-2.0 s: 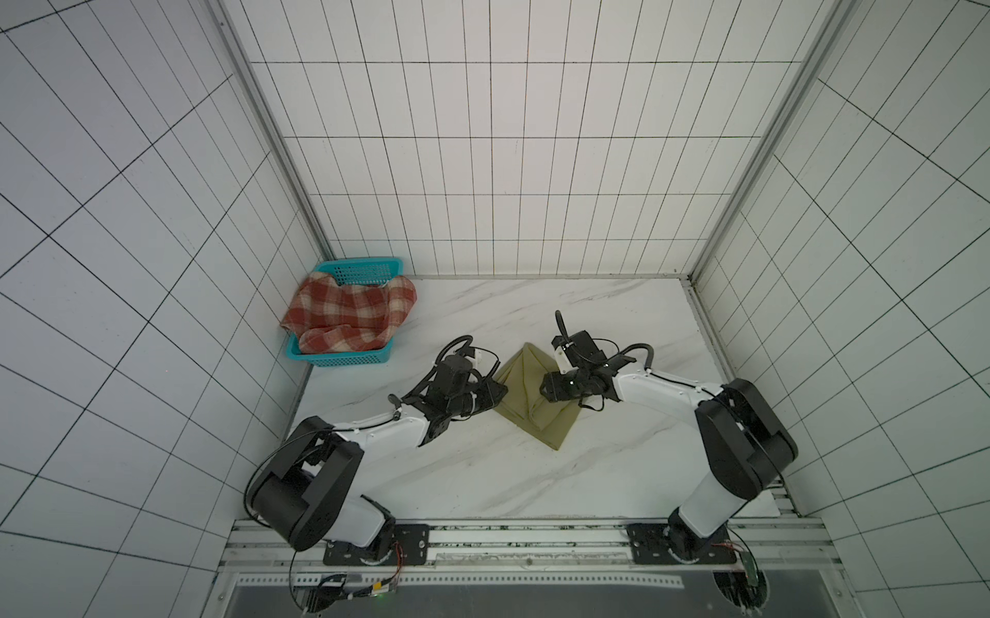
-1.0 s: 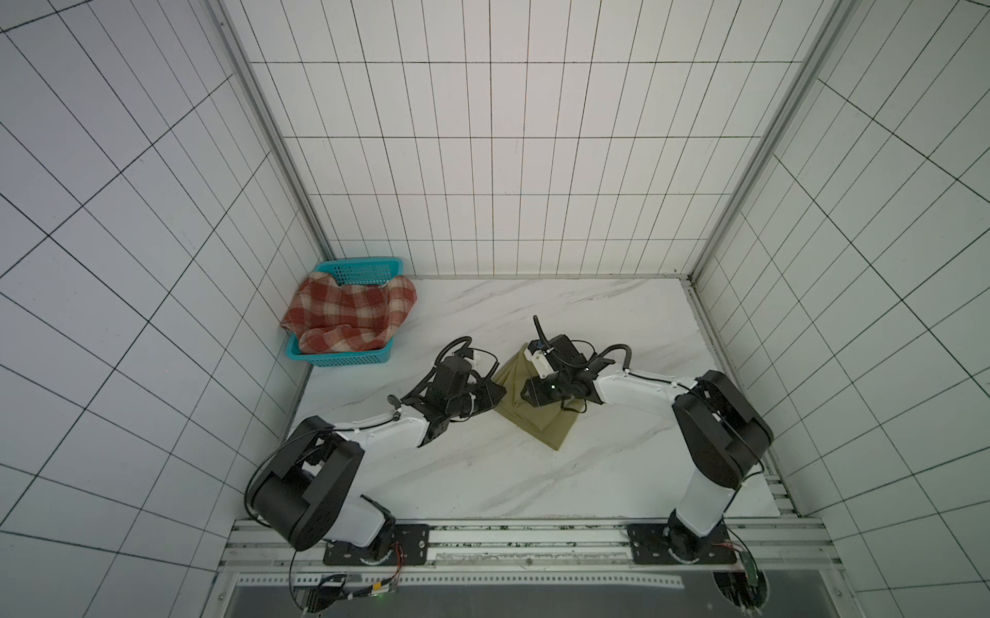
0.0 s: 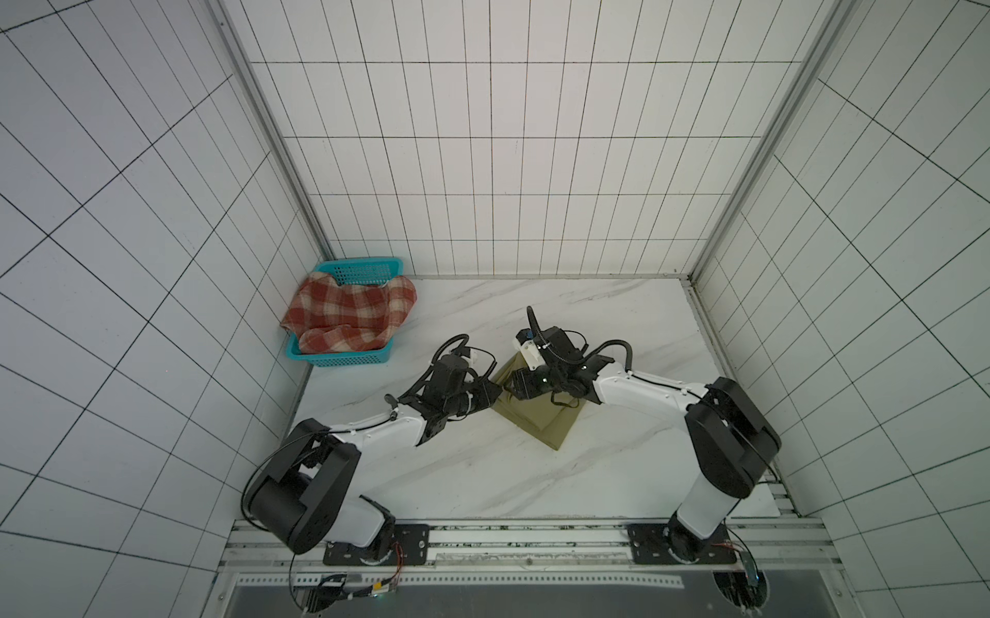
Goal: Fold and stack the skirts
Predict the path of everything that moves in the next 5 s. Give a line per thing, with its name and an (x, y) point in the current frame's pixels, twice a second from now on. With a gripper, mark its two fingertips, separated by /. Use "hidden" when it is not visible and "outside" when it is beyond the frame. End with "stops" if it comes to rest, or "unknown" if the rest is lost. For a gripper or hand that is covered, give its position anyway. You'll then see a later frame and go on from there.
robot's left gripper: (498, 390)/(501, 389) (504, 381)/(508, 380) (531, 385)/(534, 384) (514, 387)/(517, 386) (510, 399)/(512, 398) (511, 390)/(513, 389) (524, 392)/(527, 391) (521, 408)/(524, 407) (515, 394)/(517, 393) (514, 393)/(517, 392) (506, 424)/(509, 423)
robot's right gripper: (502, 383)/(518, 378) (515, 369)/(525, 366) (542, 394)/(542, 394) (540, 406)/(540, 406) (543, 412)/(543, 412) (532, 425)/(532, 425) (559, 399)/(559, 399) (564, 401)/(564, 401) (540, 430)/(540, 430) (547, 420)/(547, 420) (554, 411)/(554, 411)

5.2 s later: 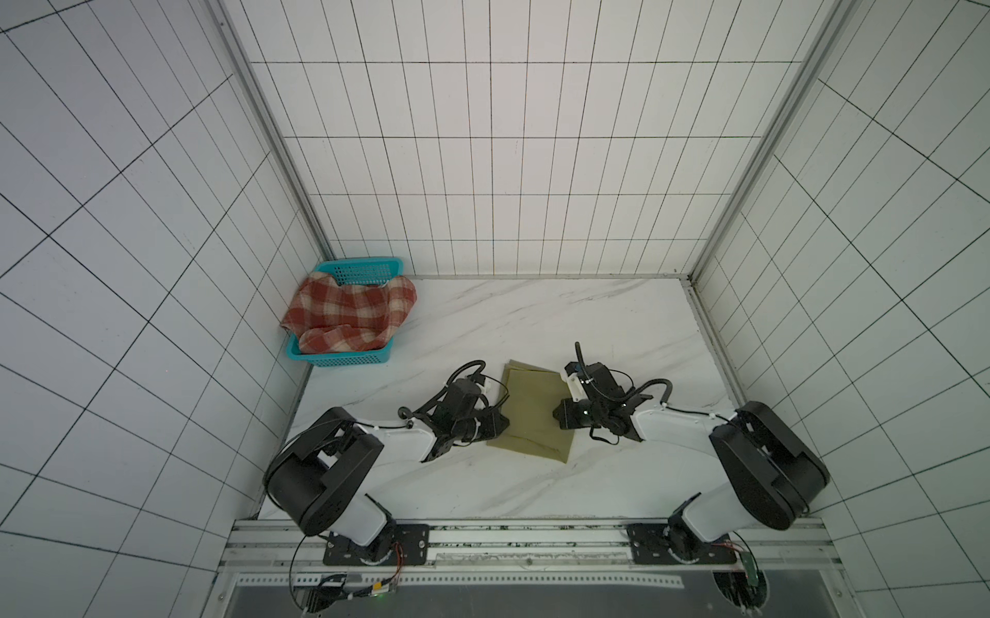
olive green skirt: (535, 411) (535, 411) (535, 411) (536, 410) (536, 405) (532, 405) (537, 401) (566, 375) (600, 345) (618, 332) (619, 329)
robot's left gripper: (506, 424)/(509, 423) (508, 410)/(511, 409) (511, 435)/(514, 435) (505, 428)/(508, 427) (500, 395)/(502, 394) (494, 375)/(497, 374) (491, 382)/(494, 382) (486, 381)/(489, 380) (489, 382)/(492, 381) (490, 379)/(492, 378) (427, 318)/(439, 310)
robot's right gripper: (552, 411)/(552, 411) (562, 394)/(562, 394) (568, 369)/(582, 370) (560, 367)/(572, 368) (560, 406)/(571, 406) (561, 409)/(578, 409) (569, 395)/(569, 395) (605, 370)/(605, 370) (640, 342)/(640, 342) (653, 322)/(661, 324) (653, 287)/(667, 291)

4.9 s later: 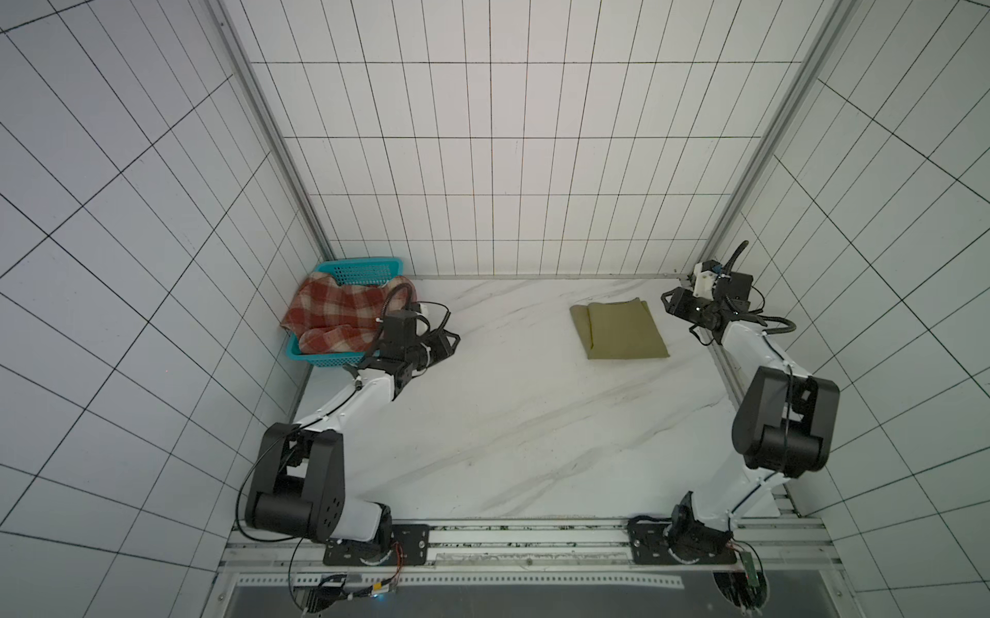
red plaid skirt: (348, 314) (348, 314) (348, 314) (350, 314) (351, 307) (354, 283) (396, 273) (494, 306) (503, 332) (490, 358) (484, 368)
robot's left gripper: (449, 344)/(459, 338) (345, 300)/(362, 287) (331, 328)/(354, 313) (347, 338)/(352, 335) (342, 305)/(343, 305) (329, 226)/(329, 226) (348, 159)/(349, 159) (469, 195)/(469, 195) (489, 244)/(489, 244) (484, 398)/(494, 395) (457, 389)/(473, 381)
robot's right gripper: (664, 293)/(676, 298) (595, 307)/(606, 309) (585, 314)/(595, 315) (583, 314)/(593, 316) (583, 315)/(593, 317) (586, 310)/(595, 312) (592, 302)/(602, 302) (599, 314)/(609, 313) (596, 321)/(608, 321) (562, 363)/(574, 362) (542, 382)/(555, 381)

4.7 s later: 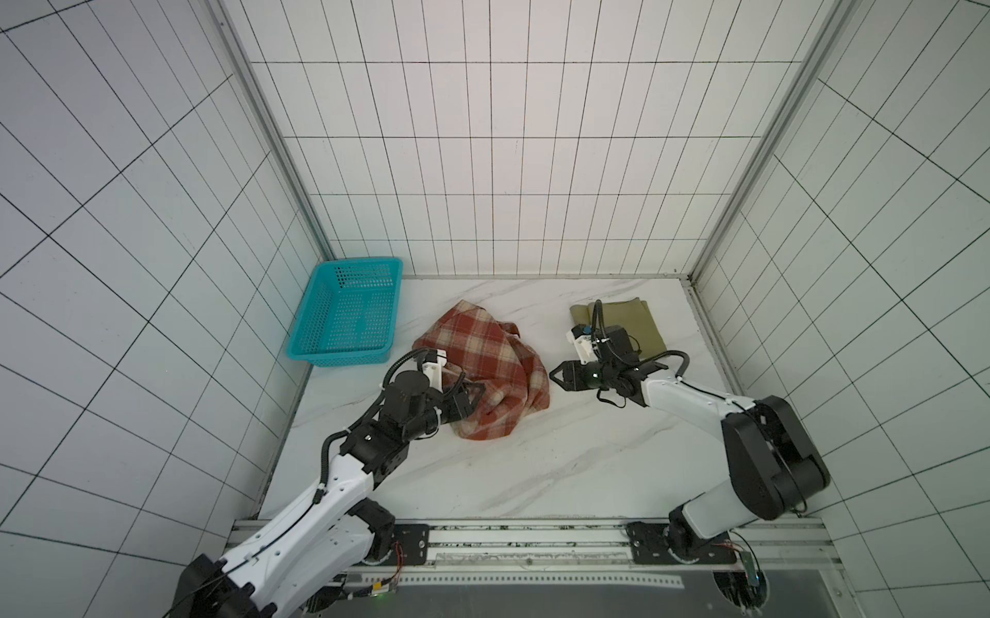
red plaid skirt: (484, 368) (484, 368) (484, 368) (484, 368) (490, 360) (497, 339) (503, 311) (512, 299) (527, 347) (511, 368) (495, 369)
robot's left gripper: (469, 391)/(483, 386) (467, 385)/(484, 376) (479, 381)/(495, 372) (486, 388)/(499, 382) (485, 376)/(485, 375) (391, 295)/(392, 295) (381, 252)/(381, 252) (406, 222)/(406, 222) (432, 355)/(437, 349) (415, 357)/(423, 351) (432, 380)/(442, 374)
robot's right gripper: (549, 373)/(562, 371) (539, 374)/(551, 373) (535, 365)/(549, 363) (534, 361)/(547, 358) (540, 358)/(540, 358) (582, 305)/(582, 305) (604, 276)/(604, 276) (612, 250)/(612, 250) (552, 372)/(552, 372) (488, 400)/(488, 400) (485, 360)/(496, 354)

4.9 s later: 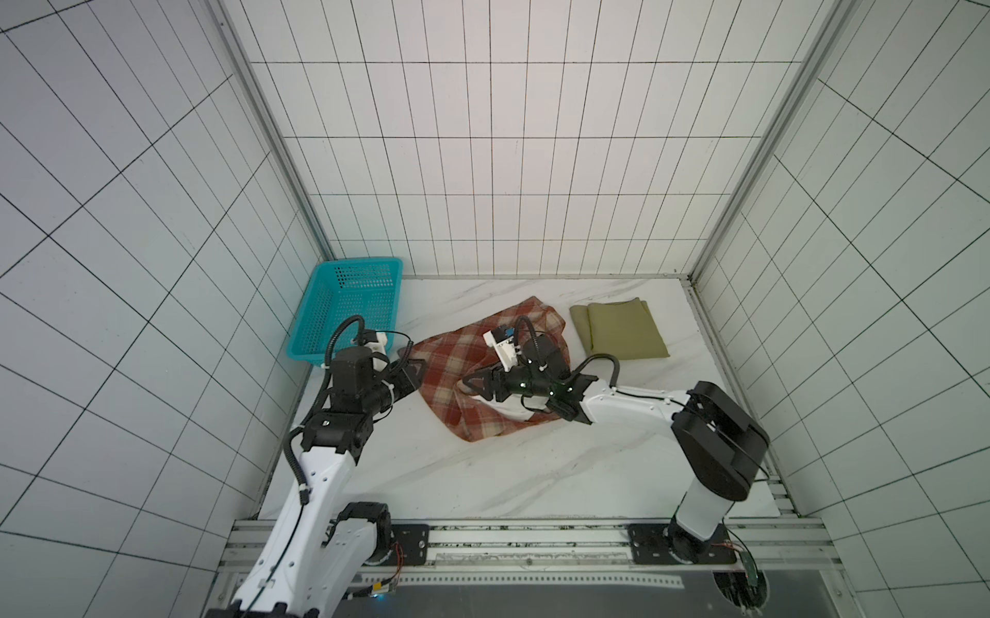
robot's left gripper: (417, 368)/(426, 363) (455, 404)/(470, 397) (458, 400)/(470, 393) (459, 395)/(469, 390) (460, 393)/(469, 388) (459, 383)/(460, 383) (453, 345)/(453, 345) (439, 387)/(454, 382) (462, 427)/(477, 425) (464, 416)/(475, 413) (462, 417)/(472, 415)
robot's right gripper: (464, 374)/(475, 367) (547, 361)/(562, 357) (552, 382)/(569, 377) (541, 392)/(558, 384) (536, 386)/(551, 378) (547, 371)/(548, 371) (545, 380)/(545, 380) stops

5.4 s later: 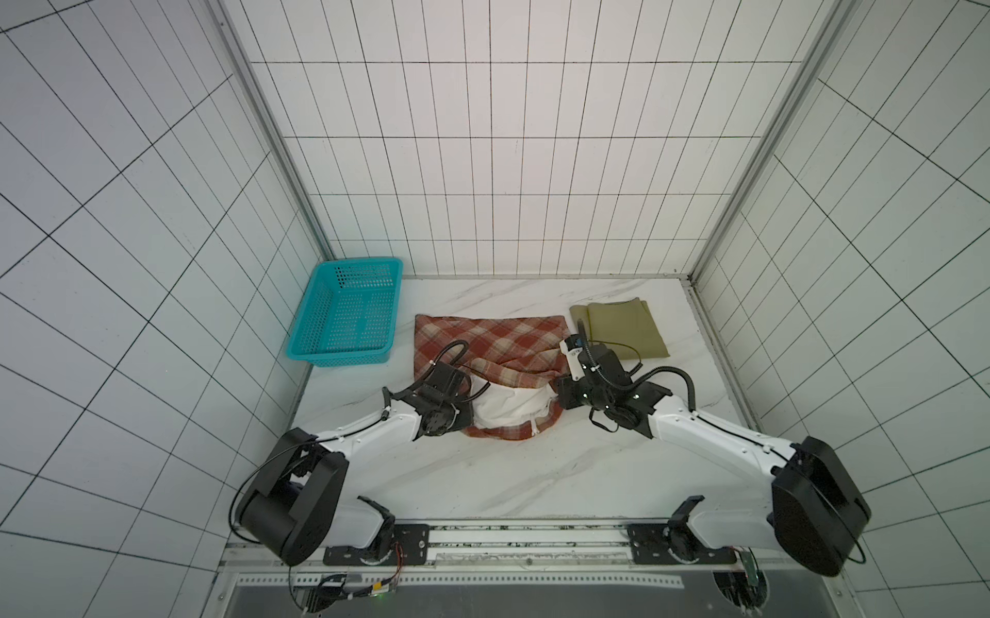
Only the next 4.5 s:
red plaid skirt: (497, 372) (500, 372) (501, 371) (501, 369) (511, 342) (514, 327) (508, 296) (506, 297) (496, 348) (491, 308)
robot's left gripper: (466, 417)/(467, 417) (460, 407)/(461, 407) (460, 409)/(460, 409) (457, 397)/(458, 397) (422, 317)/(422, 317) (422, 282)/(423, 282) (429, 228)/(430, 228) (419, 250)/(420, 250) (421, 374)/(421, 374) (407, 276)/(407, 276)
robot's right gripper: (556, 379)/(556, 379) (559, 386)/(573, 383) (550, 400)/(562, 397) (561, 399)/(561, 399) (595, 321)/(595, 321) (613, 289)/(613, 289) (602, 231)/(602, 231) (612, 253)/(612, 253) (582, 361)/(583, 361) (587, 278)/(587, 278)

